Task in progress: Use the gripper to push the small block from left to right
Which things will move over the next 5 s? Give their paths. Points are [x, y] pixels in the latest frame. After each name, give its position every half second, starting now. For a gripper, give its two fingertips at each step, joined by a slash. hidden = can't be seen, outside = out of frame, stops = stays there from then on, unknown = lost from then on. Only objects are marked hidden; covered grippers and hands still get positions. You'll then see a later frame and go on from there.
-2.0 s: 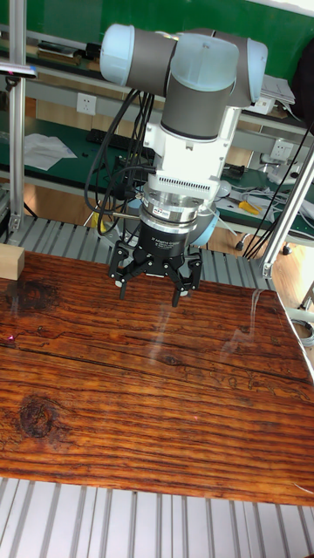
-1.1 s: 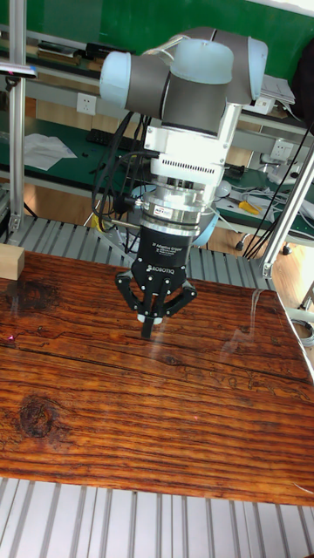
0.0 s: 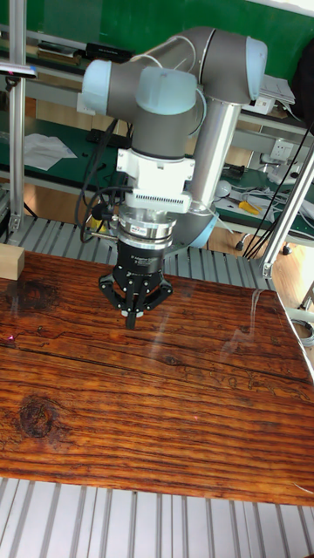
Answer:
black two-finger gripper: [128, 328]/[132, 329] [135, 326]/[140, 326] [131, 324]/[136, 324] [122, 323]/[126, 323] [120, 324]/[124, 324] [112, 320]/[116, 320] [93, 312]/[97, 312] [78, 304]/[82, 304] [60, 290]/[64, 291] [48, 283]/[51, 284] [31, 275]/[35, 275]

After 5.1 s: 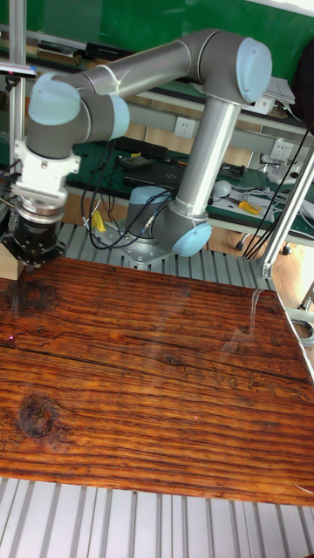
black two-finger gripper: [27, 273]/[31, 274] [15, 264]/[19, 265] [1, 254]/[4, 255] [0, 253]/[1, 254] [0, 251]/[0, 252] [0, 250]/[0, 251] [0, 251]/[0, 252] [0, 252]/[0, 253] [0, 253]/[0, 254] stops

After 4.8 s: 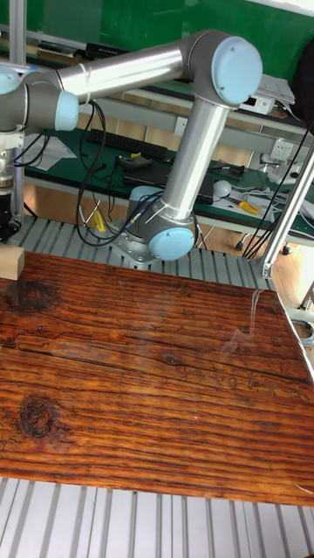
small wooden block: [9, 262] [9, 262] [10, 262] [12, 263] [15, 264] [19, 265] [24, 266] [29, 267] [35, 268] [39, 269] [44, 270]
black two-finger gripper: [0, 255]/[0, 255] [0, 256]/[0, 256] [0, 256]/[0, 257] [0, 257]/[0, 258] [0, 258]/[1, 259] [2, 259]/[4, 260] [6, 260]/[9, 261] [10, 261]/[13, 262] [16, 263]/[19, 263] [20, 264]/[24, 264] [26, 265]/[30, 265]

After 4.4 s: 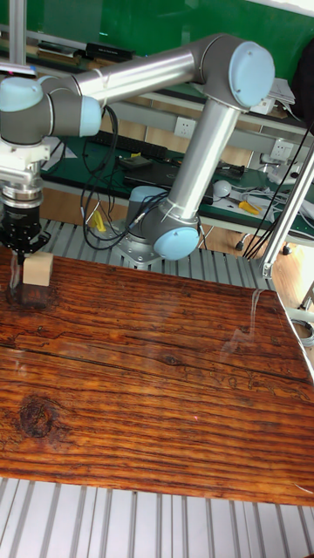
small wooden block: [38, 269] [43, 270] [49, 271] [52, 272] [56, 272] [61, 273] [65, 274] [69, 275] [75, 277] [82, 278] [89, 280]
black two-finger gripper: [19, 264]/[23, 264] [25, 264]/[28, 265] [31, 265]/[34, 266] [35, 265]/[38, 266] [39, 266]/[42, 266] [43, 266]/[47, 266] [47, 267]/[51, 267] [52, 268]/[55, 268] [58, 269]/[62, 270] [65, 271]/[69, 272] [72, 273]/[76, 274]

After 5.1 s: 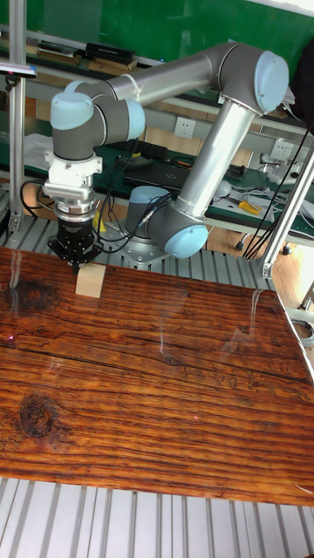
small wooden block: [90, 280] [96, 282] [101, 284] [107, 286] [113, 288] [118, 289] [121, 290] [122, 290] stops
black two-finger gripper: [74, 274]/[77, 274] [79, 276]/[82, 276] [85, 277]/[88, 278] [90, 279]/[94, 280] [96, 281]/[100, 281] [102, 282]/[105, 283] [100, 283]/[104, 283] [96, 283]/[100, 283] [94, 284]/[98, 285] [95, 287]/[99, 288] [95, 289]/[99, 290]

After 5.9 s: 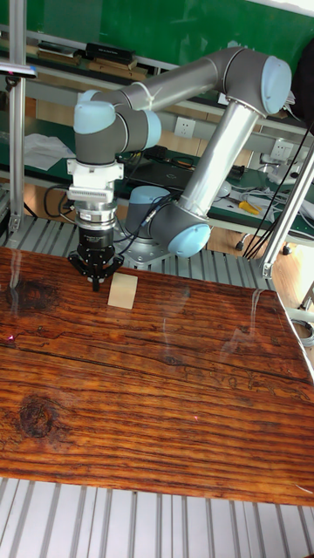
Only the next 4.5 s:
small wooden block: [123, 291] [123, 291] [125, 291] [129, 292] [132, 293] [138, 294] [145, 296] [152, 297] [160, 298] [164, 299]
black two-finger gripper: [94, 290]/[98, 291] [90, 287]/[94, 288] [94, 287]/[98, 287] [103, 288]/[107, 288] [113, 289]/[116, 290] [121, 291]/[124, 291] [128, 293]/[131, 293] [136, 293]/[140, 294] [145, 293]/[148, 294] [150, 293]/[154, 294]

